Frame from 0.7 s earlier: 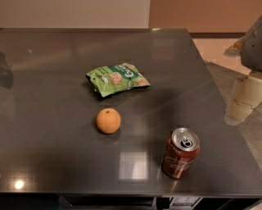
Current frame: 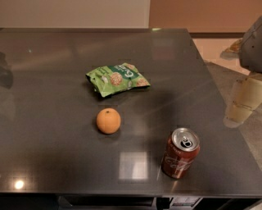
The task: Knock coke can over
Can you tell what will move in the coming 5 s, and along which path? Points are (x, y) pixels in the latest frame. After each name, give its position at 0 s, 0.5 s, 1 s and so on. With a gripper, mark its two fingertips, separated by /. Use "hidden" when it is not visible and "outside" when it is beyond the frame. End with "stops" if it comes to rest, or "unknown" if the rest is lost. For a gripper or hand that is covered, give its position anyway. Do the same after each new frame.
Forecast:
red coke can: (181, 153) (181, 153) (181, 153) (181, 153) (181, 153) (181, 153) (181, 153) (181, 152) (181, 150) (182, 132) (180, 122)
robot gripper: (222, 56)/(230, 124) (211, 71)/(225, 142) (201, 86)/(220, 161) (192, 98)/(214, 176) (186, 106)/(207, 185) (179, 112)/(200, 192) (173, 116)/(190, 190) (168, 123)/(180, 181) (167, 130)/(172, 164) (167, 114)/(171, 144) (167, 104)/(169, 133)

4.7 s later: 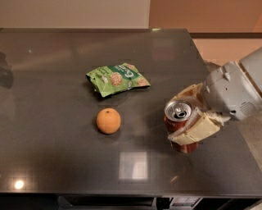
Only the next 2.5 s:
red coke can: (181, 126) (180, 119) (178, 112) (177, 107) stops
robot gripper: (167, 107)/(169, 138) (167, 102)/(169, 131) (166, 98)/(169, 124) (165, 95)/(168, 118) stops

